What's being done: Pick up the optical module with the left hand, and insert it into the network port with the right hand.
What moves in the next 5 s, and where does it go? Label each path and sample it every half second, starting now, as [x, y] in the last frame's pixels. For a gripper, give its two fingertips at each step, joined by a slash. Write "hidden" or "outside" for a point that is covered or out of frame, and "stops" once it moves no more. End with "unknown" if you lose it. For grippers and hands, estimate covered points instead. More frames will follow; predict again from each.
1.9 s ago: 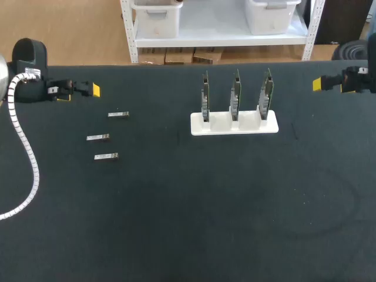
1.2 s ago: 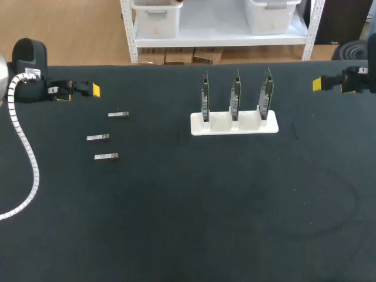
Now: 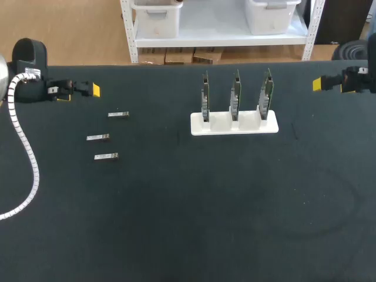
robot's left gripper: [69, 97]/[96, 93] [64, 86]/[92, 91] [80, 79]/[103, 99] [84, 82]/[103, 103] [87, 78]/[104, 101] [94, 93]/[98, 122] [102, 90]/[107, 117] [105, 95]/[109, 121] [105, 102]/[108, 127] [109, 101]/[110, 126] [110, 104]/[111, 127]

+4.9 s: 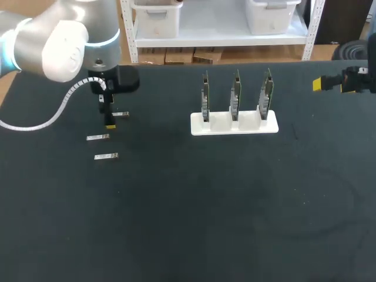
small silver optical module: [119, 115] [119, 115] [119, 114] [119, 114] [119, 114] [122, 92] [118, 75] [126, 61] [142, 47] [143, 45] [163, 42]
robot's left gripper: [110, 103]/[111, 126] [108, 105]/[111, 128] [110, 106]/[112, 128] [112, 106]/[114, 125] [111, 115]/[112, 118] [117, 97]/[119, 100] [108, 77]/[109, 80] [123, 70]/[124, 72] [136, 55]/[137, 57] [138, 54]/[139, 56] [169, 54]/[170, 55]

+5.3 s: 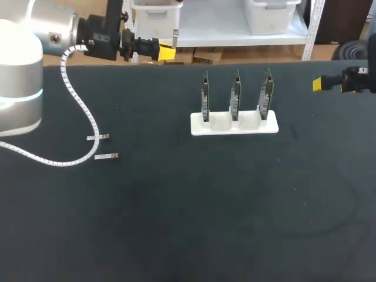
small silver optical module: [175, 39] [183, 45] [184, 40] [205, 43] [207, 49] [208, 54] [208, 56] [209, 57] stops
robot's left gripper: [173, 51]/[174, 54] [181, 57]/[182, 59] [184, 51]/[184, 54] [203, 54]/[204, 57] [203, 61]/[203, 63] [206, 65]/[206, 68] [206, 64]/[207, 66] [206, 66]/[207, 69] stops
robot's right gripper: [316, 87]/[342, 89] [316, 87]/[342, 89] [316, 87]/[342, 89] [316, 87]/[342, 89] [316, 87]/[342, 89] [316, 87]/[342, 89] [316, 87]/[342, 89] [316, 87]/[342, 89] [316, 87]/[342, 89] [316, 87]/[342, 89] [321, 71]/[345, 64]

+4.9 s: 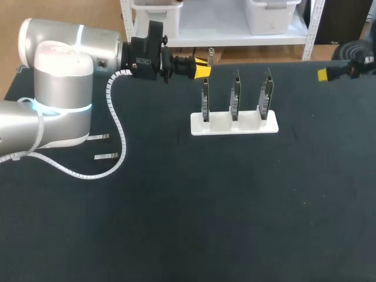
robot's right gripper: [320, 78]/[346, 73] [297, 69]/[316, 60] [296, 67]/[311, 60] [277, 62]/[287, 48] [262, 62]/[262, 47] [249, 61]/[246, 45] [235, 60]/[232, 44] [227, 60]/[223, 44] [219, 59]/[215, 43] [212, 60]/[208, 44] [212, 59]/[207, 44]

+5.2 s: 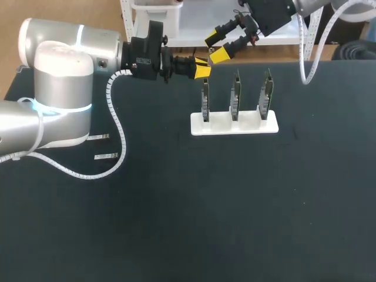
small silver optical module: [210, 58] [210, 58] [210, 59] [210, 60] [210, 61] [211, 62] [212, 63] [214, 64] [216, 65] [214, 66] [210, 66]
robot's left gripper: [208, 68]/[209, 71] [208, 68]/[209, 71] [208, 68]/[209, 71] [208, 68]/[208, 70] [208, 64]/[210, 74] [202, 61]/[205, 81] [192, 65]/[197, 87] [191, 69]/[196, 91] stops
robot's right gripper: [212, 59]/[206, 44] [212, 59]/[206, 46] [211, 60]/[205, 47] [209, 55]/[207, 50] [209, 54]/[208, 51] [211, 53]/[210, 51] [213, 54]/[212, 51] [214, 54]/[213, 52] [215, 55]/[214, 53] [213, 57]/[212, 55] [209, 58]/[209, 55]

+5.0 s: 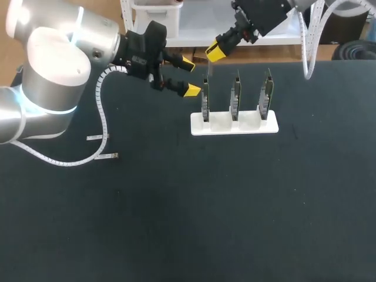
small silver optical module: [210, 66] [206, 72] [206, 71] [206, 73] stops
robot's right gripper: [209, 58]/[209, 55] [205, 63]/[204, 60] [205, 63]/[205, 60] [204, 64]/[204, 61] stops

